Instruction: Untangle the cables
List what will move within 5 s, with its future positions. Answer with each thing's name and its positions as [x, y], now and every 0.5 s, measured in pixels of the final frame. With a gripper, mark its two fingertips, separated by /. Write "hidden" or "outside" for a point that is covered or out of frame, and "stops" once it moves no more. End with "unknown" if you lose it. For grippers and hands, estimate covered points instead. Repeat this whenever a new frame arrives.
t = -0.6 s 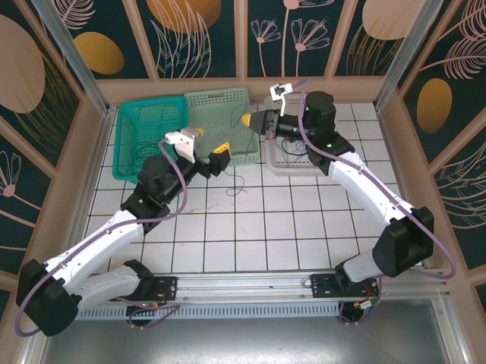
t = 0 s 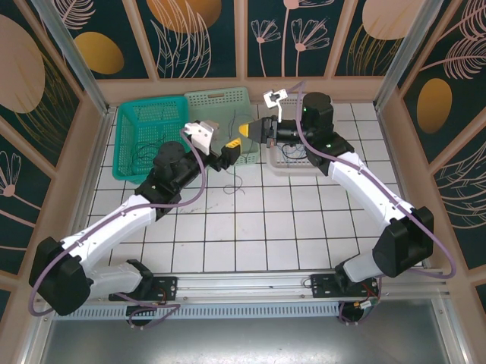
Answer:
thin black cable: [234, 157] [235, 168] [235, 179] [235, 154] [233, 132] [225, 134] [199, 142] [173, 150] [153, 153] stops
robot's left gripper: [218, 125]/[239, 139] [221, 130]/[225, 133] [201, 120]/[211, 125] [177, 125]/[210, 136] [203, 139]/[229, 157] [220, 131]/[243, 152] [233, 132]/[234, 132] [166, 84]/[167, 84] [141, 100]/[142, 100] [151, 124]/[161, 123] [141, 142]/[167, 135]
robot's right gripper: [240, 129]/[240, 129] [240, 142]/[240, 142] [235, 154]/[235, 154] [237, 125]/[237, 125] [234, 103]/[234, 103] [227, 108]/[227, 108] [222, 106]/[228, 107] [240, 121]/[252, 125] [260, 149]/[274, 149] [274, 161]/[293, 161] [302, 162]/[328, 161]

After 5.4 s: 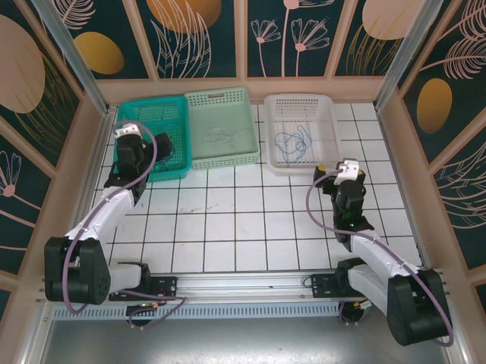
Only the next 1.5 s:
robot's left gripper: [136, 145]/[161, 136] [121, 161]/[148, 151] [127, 171]/[155, 166] [126, 169]/[153, 163]

